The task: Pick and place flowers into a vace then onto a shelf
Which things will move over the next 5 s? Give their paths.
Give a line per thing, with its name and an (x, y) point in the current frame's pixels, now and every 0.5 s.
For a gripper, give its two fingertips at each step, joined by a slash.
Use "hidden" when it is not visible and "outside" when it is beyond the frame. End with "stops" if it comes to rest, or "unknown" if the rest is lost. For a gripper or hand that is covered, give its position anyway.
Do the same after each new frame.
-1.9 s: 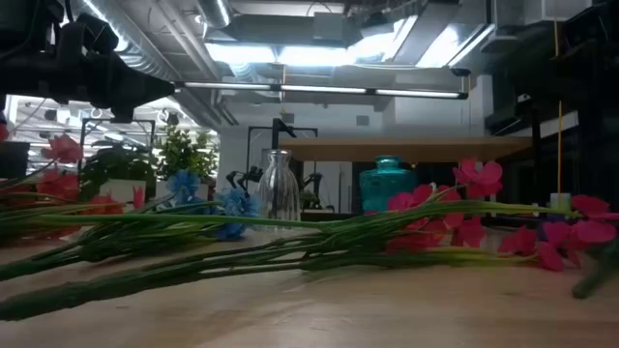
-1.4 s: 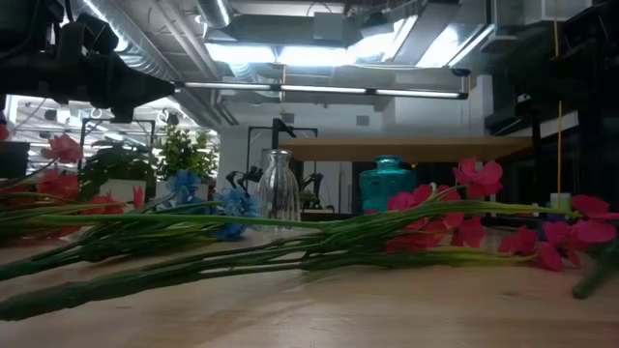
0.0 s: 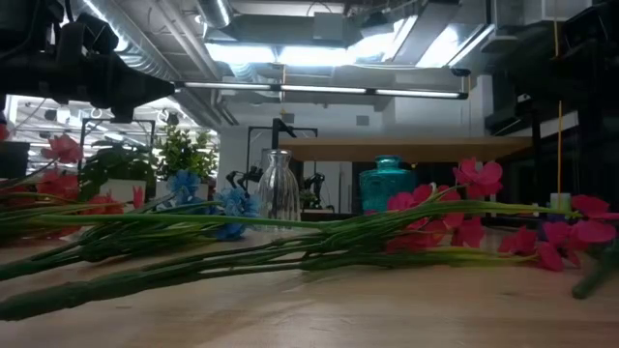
robot's left gripper: (174, 91)/(174, 90) (174, 91)/(174, 90) (174, 91)/(174, 90) (174, 91)/(174, 90) (174, 91)/(174, 90) (175, 91)/(174, 91) (175, 91)/(174, 91) (170, 92)/(170, 92) (177, 101)/(177, 100) (194, 82)/(194, 82) (215, 87)/(215, 87)
robot's right gripper: (515, 70)/(512, 72) (515, 70)/(512, 72) (515, 70)/(512, 72) (515, 70)/(512, 72) (515, 70)/(512, 72) (515, 70)/(512, 72) (515, 70)/(512, 72) (515, 70)/(512, 72) (509, 66)/(507, 68) (499, 47)/(497, 49) (473, 19)/(471, 21)

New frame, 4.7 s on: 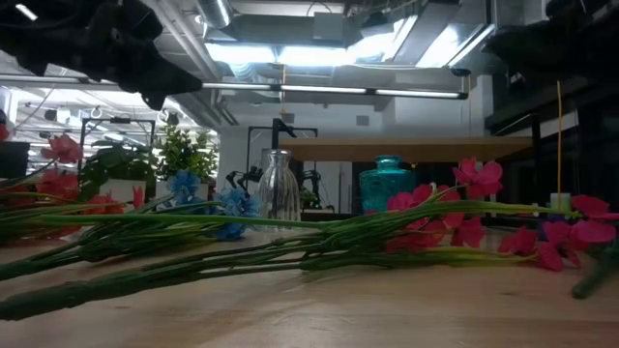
robot's left gripper: (202, 86)/(202, 86) (223, 90)/(223, 90) (244, 69)/(244, 69) (278, 79)/(278, 79) (301, 90)/(301, 90) (306, 90)/(306, 90) (307, 94)/(308, 90) (308, 94)/(307, 85) (315, 117)/(318, 103) (318, 177)/(319, 168) (321, 187)/(325, 180)
robot's right gripper: (492, 36)/(490, 38) (460, 18)/(457, 20) (451, 36)/(449, 38) (451, 37)/(449, 39) (452, 41)/(450, 43) stops

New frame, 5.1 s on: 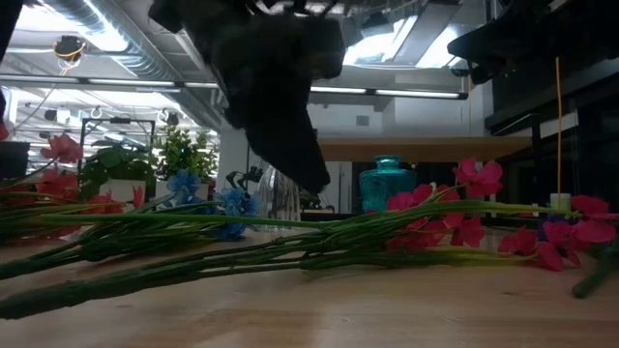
orange tulip: (353, 232) (353, 232) (353, 232) (353, 231) (354, 202) (347, 95) (301, 52) (276, 34) (275, 36) (289, 47) (303, 58)
robot's left gripper: (319, 195)/(325, 190) (316, 238)/(324, 242) (325, 234)/(339, 232) (326, 237)/(330, 236) (332, 220)/(332, 220) (319, 97)/(319, 97) (302, 56)/(302, 56) (287, 29)/(287, 29) (289, 17)/(289, 17) (316, 23)/(316, 23) (322, 49)/(322, 49)

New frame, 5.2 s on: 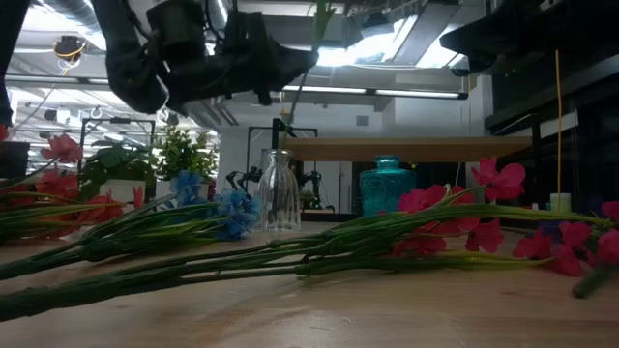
orange tulip: (309, 62) (306, 71) (310, 82) (317, 99) stops
robot's left gripper: (318, 57)/(318, 57) (311, 68)/(311, 68) (313, 87)/(315, 84) (311, 94)/(315, 89) (306, 83)/(309, 77) (271, 88)/(268, 83) (246, 103)/(242, 100) (242, 110)/(237, 109) (236, 127)/(235, 127) (219, 100)/(219, 100) (210, 112)/(210, 112)
robot's right gripper: (443, 36)/(442, 38) (444, 36)/(442, 38) (444, 36)/(442, 38) (444, 37)/(442, 38) (445, 44)/(443, 46) (445, 44)/(444, 46) (442, 52)/(440, 53) (440, 63)/(438, 64) (419, 72)/(418, 72) (418, 61)/(417, 62) (416, 53)/(416, 53)

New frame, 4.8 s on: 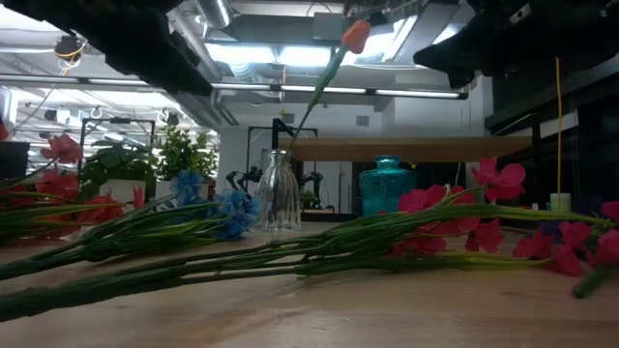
pink flower bunch: (366, 245) (366, 245) (366, 245) (366, 245) (366, 245) (366, 245) (366, 245) (366, 245) (367, 247) (368, 247) (368, 215)
robot's left gripper: (211, 93)/(211, 93) (219, 137)/(218, 137) (279, 126)/(279, 126) (307, 149)/(307, 148) (315, 142)/(319, 134) (316, 165)/(328, 152) (315, 203)/(331, 195) (316, 200)/(338, 192) (308, 239)/(326, 242) (295, 281)/(308, 290) (309, 275)/(310, 275)
robot's right gripper: (416, 53)/(416, 54) (424, 35)/(424, 36) (433, 33)/(432, 34) outside outside outside outside stops

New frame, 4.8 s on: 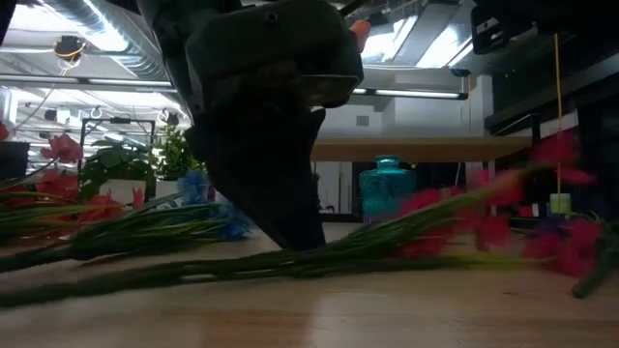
pink flower bunch: (368, 244) (367, 171) (366, 99) (344, 47) (290, 23) (250, 7) (266, 12) (279, 9) (297, 16) (299, 26) (302, 35)
robot's left gripper: (298, 287)/(305, 292) (314, 230)/(315, 230) (337, 111)/(337, 111) (282, 29)/(282, 28) (266, 28)/(266, 28) outside (276, 1)/(277, 0) outside (297, 13)/(297, 13) (295, 27)/(295, 27) (295, 45)/(295, 45)

